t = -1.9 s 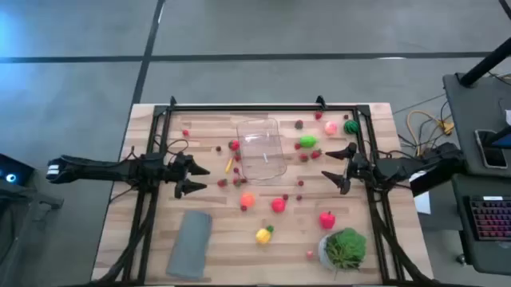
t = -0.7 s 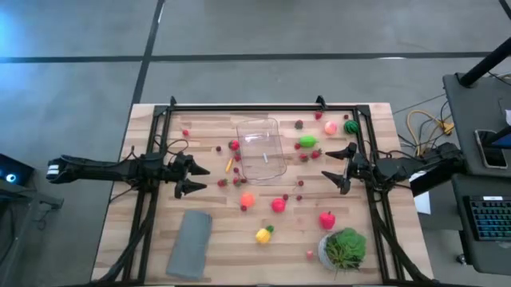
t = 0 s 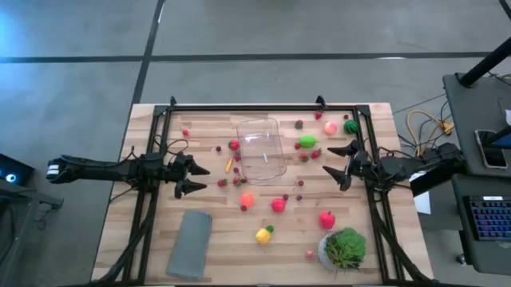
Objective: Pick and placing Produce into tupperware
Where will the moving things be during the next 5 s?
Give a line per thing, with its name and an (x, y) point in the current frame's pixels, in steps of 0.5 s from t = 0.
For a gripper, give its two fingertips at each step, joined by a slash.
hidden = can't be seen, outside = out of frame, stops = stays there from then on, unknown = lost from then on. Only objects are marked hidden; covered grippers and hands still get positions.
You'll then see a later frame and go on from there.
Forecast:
robot's left gripper: (210, 175)/(208, 187) (211, 172)/(208, 189) (207, 150)/(205, 152) (203, 131)/(208, 145) (174, 133)/(187, 145) (182, 148)/(188, 164) (200, 126)/(214, 134) (204, 121)/(217, 127) (195, 122)/(211, 125) (183, 123)/(196, 131) (182, 129)/(191, 135)
robot's right gripper: (323, 165)/(327, 149) (356, 140)/(349, 129) (329, 130)/(331, 121) (316, 118)/(332, 117) (314, 104)/(332, 101) (320, 112)/(338, 107) (321, 112)/(339, 107) (322, 111)/(340, 105) (319, 113)/(337, 112) (315, 112)/(333, 111) (313, 116)/(331, 114)

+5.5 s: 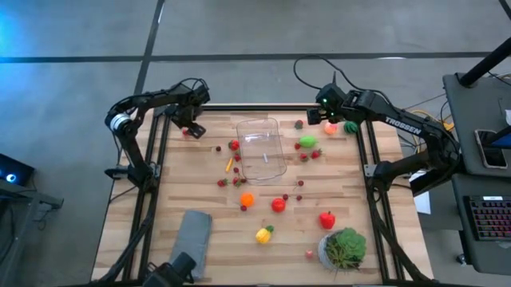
small red berry: (185, 132) (185, 132) (186, 132) hidden (237, 123) (251, 135) (265, 147) (267, 147) stops
robot's left gripper: (182, 129)/(188, 134) (182, 131)/(187, 135) (184, 131)/(187, 134) (187, 131)/(190, 134) (230, 121)/(231, 123) (252, 133)/(255, 137) (253, 129)/(259, 135) (250, 121)/(256, 128) stops
robot's right gripper: (313, 116)/(331, 114) (313, 116)/(331, 113) (313, 116)/(331, 113) (313, 116)/(331, 113) (313, 116)/(331, 113) (311, 119)/(328, 116) (310, 118)/(327, 114) (307, 116)/(324, 112) (310, 131)/(326, 125) (338, 129)/(354, 122) (339, 129)/(357, 123)

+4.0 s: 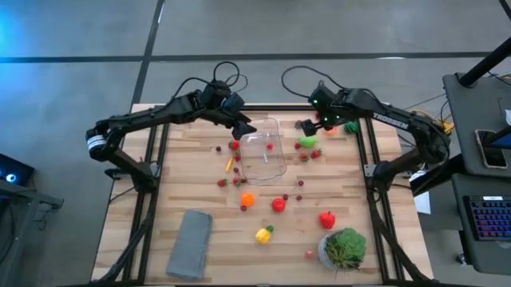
robot's right gripper: (310, 131)/(326, 125) (338, 129)/(354, 122) (339, 129)/(357, 123) (332, 123)/(349, 128) (342, 120)/(354, 133) (336, 114)/(347, 126) (335, 114)/(346, 126) (322, 126)/(336, 131) (334, 123)/(350, 113) (340, 127)/(353, 115) (341, 134)/(355, 124)

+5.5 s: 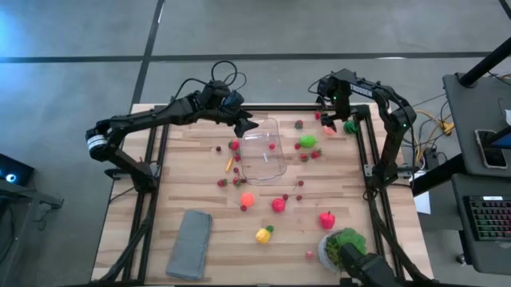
robot's left gripper: (252, 116)/(257, 124) (252, 115)/(257, 124) (253, 114)/(258, 123) (252, 112)/(257, 122) (251, 110)/(256, 120) (248, 108)/(253, 117) (246, 106)/(252, 115) (246, 106)/(252, 115) (246, 106)/(252, 115) (242, 112)/(248, 121) (221, 113)/(228, 121)
robot's right gripper: (337, 132)/(355, 129) (339, 119)/(357, 122) (348, 124)/(359, 138) (354, 124)/(355, 141) (354, 121)/(353, 137) (350, 124)/(350, 140) (348, 125)/(348, 140) (347, 126)/(348, 138) (340, 118)/(344, 130) (298, 120)/(309, 126) (266, 154)/(278, 151)

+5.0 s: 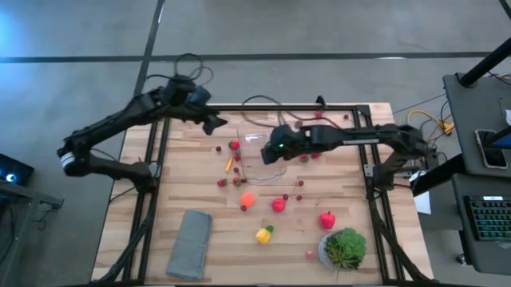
robot's left gripper: (219, 113)/(226, 120) (205, 114)/(210, 122) (208, 127)/(215, 134) (214, 137)/(219, 145) (204, 135)/(208, 147) (214, 140)/(215, 153) (217, 144)/(218, 156) (219, 145)/(219, 155) (219, 144)/(220, 149) (219, 145)/(219, 148) (238, 128)/(238, 131)
robot's right gripper: (265, 155)/(277, 151) (263, 157)/(276, 148) (253, 148)/(269, 138) (279, 141)/(297, 131) (280, 145)/(298, 135) (281, 145)/(298, 135) (285, 151)/(301, 139) (286, 157)/(301, 145) (285, 157)/(301, 145) (285, 156)/(301, 144) (297, 134)/(317, 126)

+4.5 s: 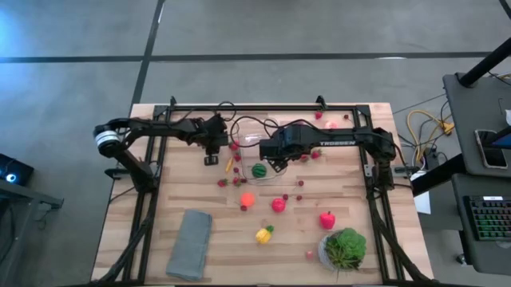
potted succulent: (343, 250) (343, 250) (343, 250) (343, 250) (343, 250) (343, 250) (343, 250) (343, 249) (348, 249) (354, 246) (355, 245)
robot's left gripper: (219, 145)/(219, 148) (237, 128)/(237, 131) (252, 131)/(253, 136) (234, 134)/(238, 145) (218, 122)/(224, 132) (216, 120)/(222, 131) (214, 124)/(220, 135) (212, 121)/(218, 133) (211, 116)/(216, 129) (213, 112)/(219, 125) (213, 112)/(218, 125)
robot's right gripper: (285, 157)/(301, 144) (296, 136)/(316, 128) (318, 121)/(339, 118) (316, 134)/(336, 129) (342, 121)/(361, 120) (309, 105)/(324, 113) (293, 119)/(304, 132) (309, 112)/(312, 129) (334, 115)/(338, 131) (342, 111)/(346, 127) (337, 118)/(345, 132)

